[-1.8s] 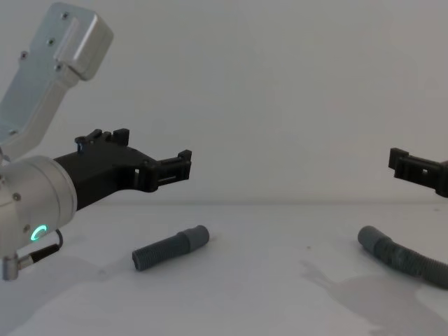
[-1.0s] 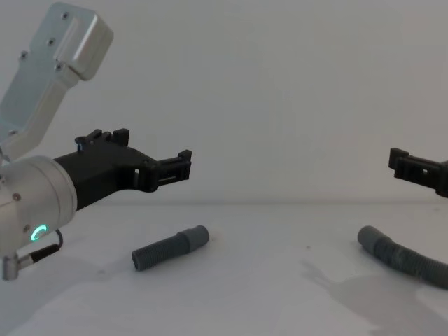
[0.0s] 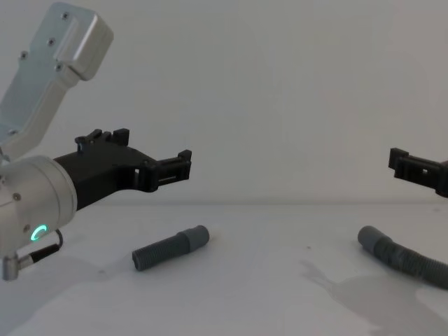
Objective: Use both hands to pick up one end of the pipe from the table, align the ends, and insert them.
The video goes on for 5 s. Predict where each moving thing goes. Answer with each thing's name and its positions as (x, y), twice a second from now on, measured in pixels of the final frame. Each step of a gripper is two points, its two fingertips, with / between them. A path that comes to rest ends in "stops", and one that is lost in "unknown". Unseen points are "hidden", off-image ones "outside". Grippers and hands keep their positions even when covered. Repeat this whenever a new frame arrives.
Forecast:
robot's left gripper: (129, 135)/(187, 159) (129, 135)/(187, 159) (129, 138)/(187, 162) (128, 155)/(182, 181) (142, 170)/(189, 200) (152, 178)/(193, 210) (155, 190)/(194, 220) (159, 201)/(198, 227) (161, 211)/(200, 236) (167, 219)/(206, 243) (170, 224)/(209, 248)

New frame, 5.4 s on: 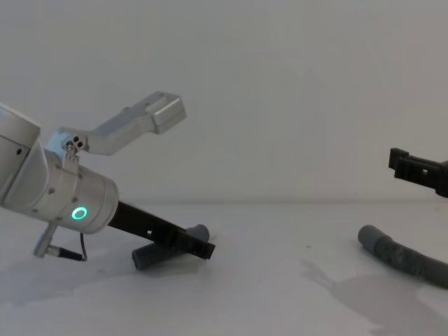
robot's left gripper: (169, 229)/(209, 252) (170, 233)/(208, 255) (178, 239)/(199, 251) (181, 241)/(195, 248) stops
robot's right gripper: (394, 152)/outside (394, 152)/outside (394, 152)/outside (394, 152)/outside (389, 153)/outside (363, 164)/(422, 155) (349, 184)/(402, 174) (365, 205)/(417, 196) (374, 228)/(424, 216) (373, 241)/(422, 228) (372, 251)/(420, 238)

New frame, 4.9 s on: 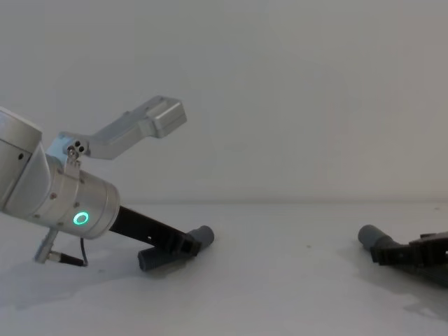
short gray hose with white connector: (178, 249) (178, 249) (178, 249) (178, 249) (178, 249) (180, 247) (190, 234) (200, 211) (210, 203) (218, 209) (218, 221)
long gray corrugated hose: (405, 259) (405, 259) (405, 259) (405, 259) (405, 259) (405, 256) (406, 236) (408, 209) (414, 210) (422, 220) (434, 239)
robot's left gripper: (181, 241)/(195, 249) (181, 241)/(195, 249) (181, 241)/(195, 249) (181, 241)/(195, 249) (181, 241)/(195, 249) (182, 241)/(196, 248) (194, 228)/(207, 237) (203, 204)/(215, 214) (214, 197)/(224, 208) (221, 204)/(227, 217) (221, 217)/(223, 231)
robot's right gripper: (372, 249)/(421, 236) (372, 255)/(420, 241) (382, 253)/(408, 245) (394, 251)/(401, 248) (394, 251)/(401, 249) (394, 250)/(401, 248) (396, 226)/(403, 224) (403, 199)/(409, 197) (412, 205)/(415, 201) (423, 216)/(424, 210) (444, 236)/(442, 229)

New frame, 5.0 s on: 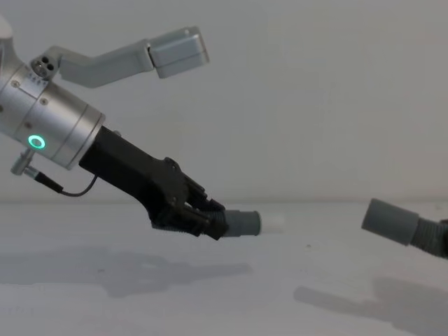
short gray hose with white connector: (218, 221) (223, 223) (236, 219) (247, 216) (256, 213) (262, 211) (262, 213) (257, 217) stops
long gray corrugated hose: (434, 239) (442, 249) (434, 245) (428, 251) (424, 261) (422, 260) (423, 258) (427, 256) (430, 257) (429, 258) (426, 255)
robot's left gripper: (221, 217)/(223, 231) (226, 217)/(225, 232) (239, 213)/(237, 229) (250, 210)/(248, 226) (259, 208)/(256, 224) (264, 206)/(261, 222) (263, 208)/(260, 224) (258, 213)/(255, 229) (261, 210)/(259, 226) stops
robot's right gripper: (444, 236)/(442, 229) outside (440, 239)/(436, 231) (431, 249)/(427, 242) (426, 257)/(423, 249) (423, 256)/(420, 249) (423, 254)/(421, 247) (430, 250)/(427, 243) (434, 254)/(431, 247) (432, 254)/(429, 246) (429, 250)/(426, 242)

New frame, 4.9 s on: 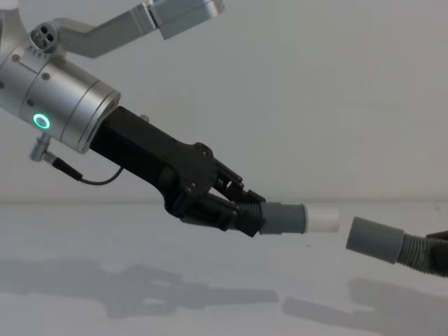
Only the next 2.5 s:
short gray hose with white connector: (260, 217) (258, 216) (260, 218) (265, 221) (270, 222) (274, 222)
long gray corrugated hose: (427, 255) (421, 254) (417, 251) (417, 248) (421, 248) (425, 249)
robot's left gripper: (261, 211)/(260, 227) (260, 210)/(258, 225) (261, 211)/(259, 227) (265, 216)/(263, 232) (272, 216)/(270, 232) (276, 216)/(274, 232)
robot's right gripper: (430, 251)/(427, 244) (423, 249)/(420, 242) (418, 246)/(415, 240) (419, 243)/(416, 236) (425, 242)/(422, 236) (429, 244)/(426, 237)

